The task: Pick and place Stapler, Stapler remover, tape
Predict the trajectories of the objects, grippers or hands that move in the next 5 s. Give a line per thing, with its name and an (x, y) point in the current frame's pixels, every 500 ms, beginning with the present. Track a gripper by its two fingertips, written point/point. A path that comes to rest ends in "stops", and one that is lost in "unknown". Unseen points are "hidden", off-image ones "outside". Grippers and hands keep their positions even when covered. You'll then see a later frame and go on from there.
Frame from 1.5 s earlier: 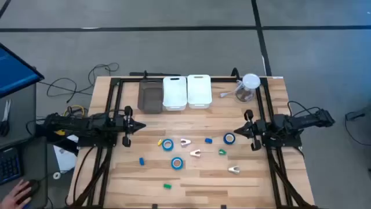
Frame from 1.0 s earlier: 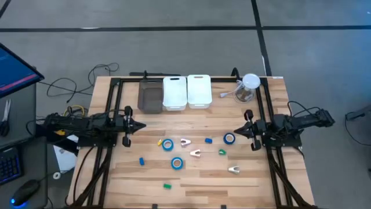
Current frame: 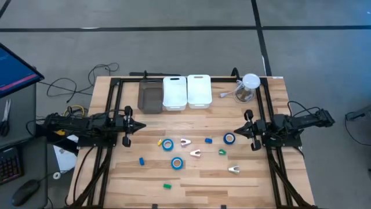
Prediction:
robot's left gripper: (146, 125)/(146, 126) (146, 125)/(146, 125) (146, 125)/(146, 125) (145, 124)/(145, 124) (148, 116)/(148, 116) (158, 116)/(158, 116) stops
robot's right gripper: (234, 132)/(234, 132) (234, 132)/(234, 132) (234, 131)/(234, 131) (235, 130)/(235, 130) (240, 113)/(240, 113) (240, 118)/(240, 118) (231, 126)/(231, 126) (233, 133)/(235, 130) (231, 137)/(236, 133) (230, 139)/(234, 135) (231, 137)/(231, 136)

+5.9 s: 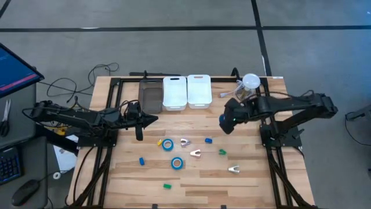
dark blue tape roll: (225, 120) (213, 105) (206, 96) hidden hidden hidden hidden hidden hidden hidden hidden
robot's right gripper: (227, 117)/(228, 116) (219, 97)/(220, 96) (201, 89)/(202, 88) (199, 88)/(200, 87) (199, 92)/(199, 91) (200, 89)/(201, 89) (199, 90)/(202, 88) (197, 93)/(198, 90) (205, 106)/(205, 103) (219, 125)/(219, 123) (242, 153)/(242, 150)

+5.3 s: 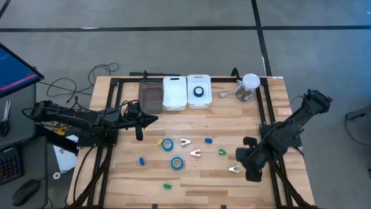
white staple remover: (234, 170) hidden hidden hidden hidden hidden (225, 148) (207, 126) (189, 104) (177, 96) hidden
robot's right gripper: (242, 165)/(242, 163) (238, 172)/(238, 167) (235, 172)/(235, 163) (235, 170)/(235, 165) (236, 168)/(236, 166) (234, 161)/(234, 161) (226, 145)/(226, 145) (211, 118)/(211, 118) (191, 100)/(191, 100) (178, 94)/(178, 94) (174, 96)/(174, 96)

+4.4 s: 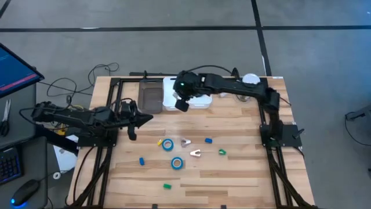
robot's left gripper: (153, 116)/(153, 117) (152, 116)/(152, 116) (152, 116)/(152, 116) (152, 116)/(152, 116) (153, 118)/(153, 118) (153, 122)/(153, 122) (153, 124)/(153, 124) (155, 132)/(155, 132) (145, 132)/(145, 132) (137, 154)/(137, 154) (139, 160)/(139, 160)
robot's right gripper: (179, 94)/(179, 94) (174, 95)/(174, 95) (174, 96)/(174, 96) (173, 97)/(173, 95) (174, 95)/(175, 93) (195, 105)/(195, 105) (215, 113)/(215, 113) (222, 122)/(222, 122) (228, 122)/(228, 122) (229, 120)/(229, 120) (230, 117)/(230, 117)

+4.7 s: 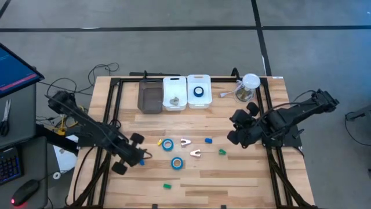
blue mini stapler: (141, 161) hidden hidden hidden hidden hidden (154, 129) (151, 111) (151, 97) (153, 97) (155, 99)
robot's left gripper: (136, 158)/(136, 158) (140, 160)/(139, 161) (144, 164)/(139, 168) (144, 162)/(139, 166) (142, 161)/(137, 165) (140, 162)/(139, 163) (153, 146)/(153, 148) (151, 107)/(152, 108) (150, 96)/(151, 97) (153, 98)/(154, 99) (153, 98)/(156, 101)

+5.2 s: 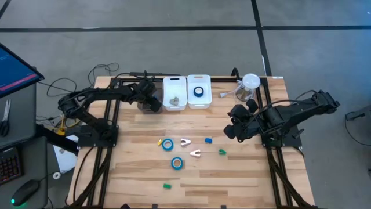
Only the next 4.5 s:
robot's left gripper: (152, 97)/(156, 101) (160, 99)/(161, 100) (163, 117)/(163, 117) (153, 135)/(153, 135) (159, 145)/(159, 145) (161, 139)/(159, 145) (160, 141)/(157, 148) (162, 141)/(159, 149) (161, 141)/(159, 149) (161, 134)/(163, 140)

